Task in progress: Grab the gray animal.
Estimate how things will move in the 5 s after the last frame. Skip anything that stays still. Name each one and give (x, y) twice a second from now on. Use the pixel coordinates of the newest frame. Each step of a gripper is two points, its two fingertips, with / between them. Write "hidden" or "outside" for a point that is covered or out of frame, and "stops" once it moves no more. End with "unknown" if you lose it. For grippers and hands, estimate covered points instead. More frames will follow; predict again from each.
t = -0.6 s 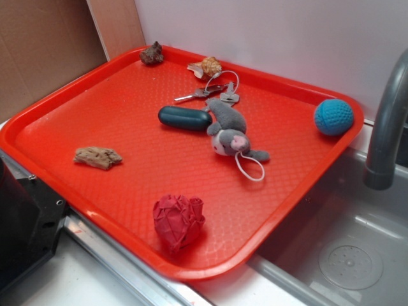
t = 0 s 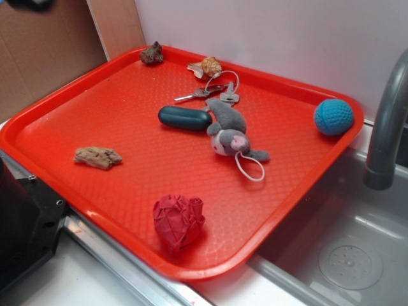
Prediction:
gray plush animal: (231, 130) (231, 130) (231, 130) (203, 149) (174, 170) (172, 171) (177, 167) (172, 170) (161, 164) stops
dark green toy cucumber: (185, 119) (185, 118) (186, 116) (170, 111) (153, 105) hidden (140, 64) (140, 64) (140, 64) hidden hidden
robot's right gripper: (11, 6)/(49, 11) (154, 89)/(210, 89) (212, 116)/(263, 118) (201, 134)/(249, 141) (145, 149)/(196, 155) (127, 163)/(164, 174) (144, 99)/(150, 124) (196, 119)/(184, 147) (189, 116)/(172, 146) (162, 75)/(153, 110) (152, 89)/(138, 125)

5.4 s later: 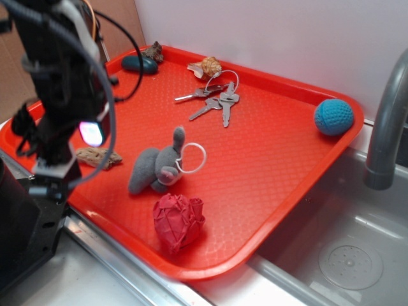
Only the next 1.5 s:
gray plush animal: (159, 166) (159, 166) (164, 163) (169, 144)
robot's right gripper: (111, 141)/(83, 183) (146, 146)/(129, 188) (185, 151)/(172, 189) (186, 156)/(177, 185)

